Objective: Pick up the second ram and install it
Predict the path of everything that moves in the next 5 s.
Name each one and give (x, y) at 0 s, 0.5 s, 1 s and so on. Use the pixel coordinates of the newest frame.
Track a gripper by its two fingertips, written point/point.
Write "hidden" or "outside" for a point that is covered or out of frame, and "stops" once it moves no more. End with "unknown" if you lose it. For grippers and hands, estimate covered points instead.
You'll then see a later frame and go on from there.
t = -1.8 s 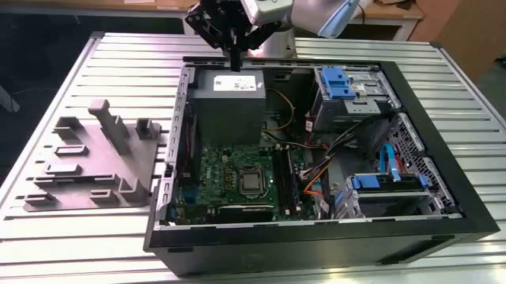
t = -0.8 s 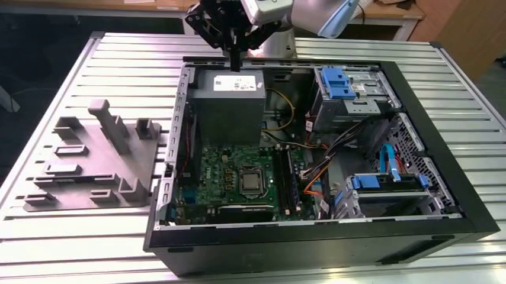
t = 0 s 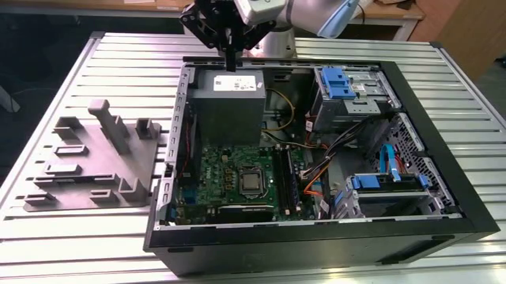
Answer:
gripper: (232, 74)/(232, 74) (224, 74)/(224, 74) (216, 75)/(215, 75) (206, 75)/(206, 75) (197, 76)/(197, 76) (189, 77)/(189, 77) (179, 77)/(179, 77) (170, 78)/(170, 78) (163, 79)/(163, 79) (157, 81)/(157, 81) (150, 84)/(149, 84)

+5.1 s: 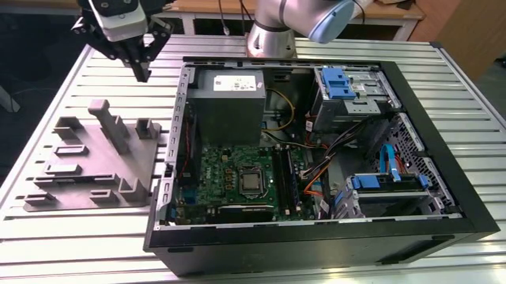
gripper: (148, 85)/(148, 85) (140, 89)/(140, 89) (132, 92)/(132, 92) (123, 96)/(123, 96) (116, 100)/(116, 100) (110, 104)/(110, 104) (105, 107)/(105, 107) (100, 110)/(100, 110) (94, 114)/(94, 114) (90, 118)/(90, 118) (85, 122)/(85, 122)

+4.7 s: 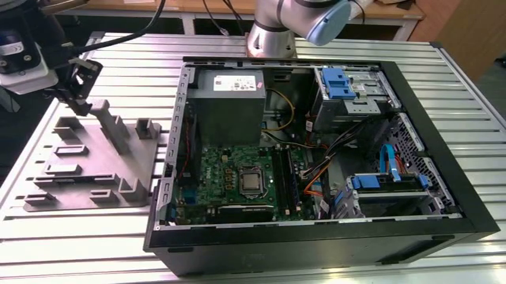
gripper: (88, 120)/(88, 120) (84, 124)/(83, 124) (79, 127)/(79, 127) (75, 131)/(75, 131) (71, 135)/(71, 135) (69, 138)/(69, 138) (67, 142)/(67, 142) (64, 146)/(64, 146) stops

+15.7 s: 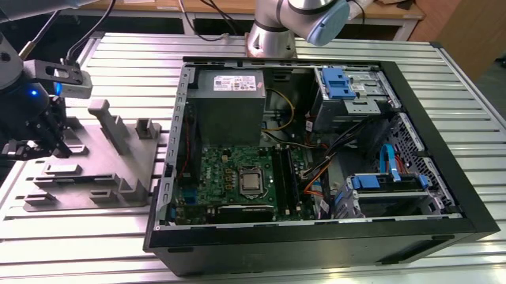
gripper: (69, 161)/(69, 161) (70, 162)/(70, 162) (70, 163)/(70, 163) (72, 164)/(72, 164) (72, 167)/(72, 167) (73, 169)/(73, 169) (73, 169)/(73, 169) (73, 170)/(73, 170) (73, 172)/(73, 172) stops

